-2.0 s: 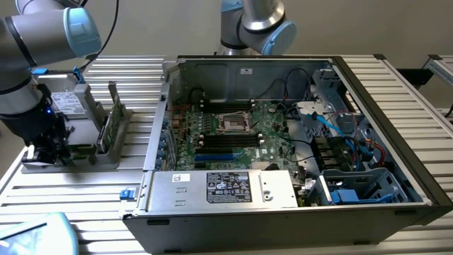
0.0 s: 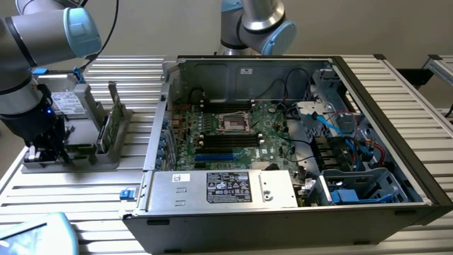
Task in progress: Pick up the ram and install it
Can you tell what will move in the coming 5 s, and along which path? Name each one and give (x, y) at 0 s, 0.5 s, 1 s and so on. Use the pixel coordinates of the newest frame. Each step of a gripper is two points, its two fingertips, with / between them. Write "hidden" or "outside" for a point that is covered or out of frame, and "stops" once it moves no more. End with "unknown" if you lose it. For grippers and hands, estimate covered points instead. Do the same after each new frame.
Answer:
green RAM stick: (59, 162) (59, 162) (59, 162) (58, 161) (57, 159) (55, 157) (53, 155) (51, 152) (48, 149) (47, 146) (45, 143)
gripper: (63, 160)/(62, 161) (63, 160)/(62, 161) (62, 160)/(62, 161) (62, 158)/(61, 160) (61, 157)/(60, 159) (60, 156)/(59, 158) (58, 155)/(58, 156) (57, 153)/(56, 154) (54, 150)/(54, 151) (51, 146)/(51, 147) (50, 143)/(50, 144)

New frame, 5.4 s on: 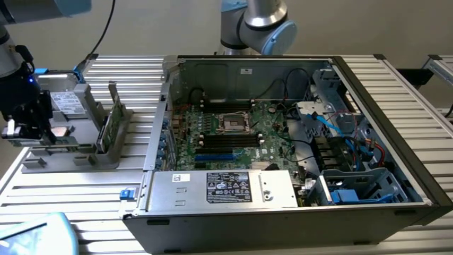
green RAM stick: (43, 141) (44, 139) (47, 135) (52, 132) (57, 128) (62, 125) (69, 121) (76, 117) (83, 114) (91, 110) (99, 106)
gripper: (50, 141)/(49, 143) (51, 138)/(50, 140) (55, 135)/(55, 137) (61, 132)/(60, 133) (65, 129)/(65, 130) (70, 125)/(70, 126) (78, 121)/(77, 123) (86, 119)/(86, 120) (94, 115)/(94, 117) (100, 110)/(100, 111) (107, 105)/(107, 106)

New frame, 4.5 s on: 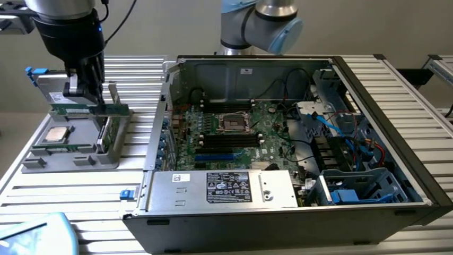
green RAM stick: (91, 110) (99, 106) (107, 101) (116, 97) (124, 93) (134, 91) (146, 90) (159, 89) (172, 89) (183, 88) (193, 86)
gripper: (100, 110)/(100, 111) (107, 105)/(107, 106) (115, 100)/(115, 101) (124, 97)/(124, 98) (134, 94)/(134, 95) (143, 91)/(143, 93) (155, 91)/(155, 92) (168, 90)/(168, 92) (181, 90)/(181, 91) (193, 89)/(193, 90) (203, 87)/(203, 88)

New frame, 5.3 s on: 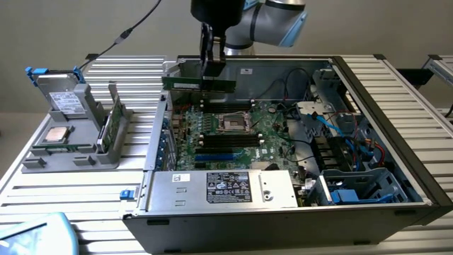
green RAM stick: (199, 85) (210, 83) (218, 83) (224, 85) (228, 87) (231, 89) (234, 92) (236, 95) (237, 98) (237, 101) (237, 104)
gripper: (208, 85)/(208, 87) (216, 84)/(216, 85) (225, 84)/(225, 85) (230, 86)/(230, 87) (234, 88)/(234, 89) (237, 90)/(237, 91) (240, 92)/(240, 93) (242, 95)/(242, 96) (243, 98)/(243, 99) (243, 101)/(243, 102) (243, 104)/(243, 106)

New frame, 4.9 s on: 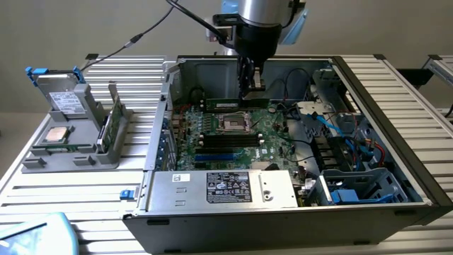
green RAM stick: (237, 104) (237, 105) (237, 106) (237, 107) (237, 108) (237, 109) (236, 112) (235, 115) (234, 118) (233, 120) (233, 123)
gripper: (243, 104)/(243, 105) (243, 107)/(243, 108) (242, 108)/(243, 109) (242, 108)/(242, 109) (242, 108)/(242, 109) (242, 108)/(242, 109) (241, 112)/(242, 113) (240, 115)/(240, 116) (239, 118)/(239, 119) (239, 120)/(239, 122) (238, 124)/(238, 125)

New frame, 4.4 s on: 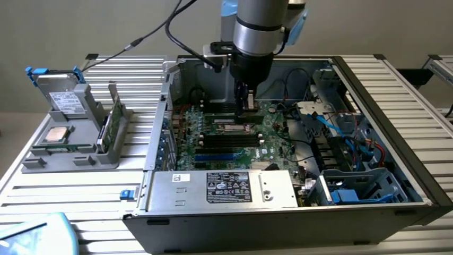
green RAM stick: (234, 120) (233, 123) (232, 126) (232, 129) (231, 131) (231, 132) (231, 133) (231, 134) (231, 135) stops
gripper: (239, 120)/(239, 121) (238, 123)/(239, 124) (237, 126)/(237, 127) (236, 129)/(237, 130) (236, 131)/(236, 132) (236, 132)/(236, 133) (236, 132)/(236, 133) (236, 133)/(236, 134) stops

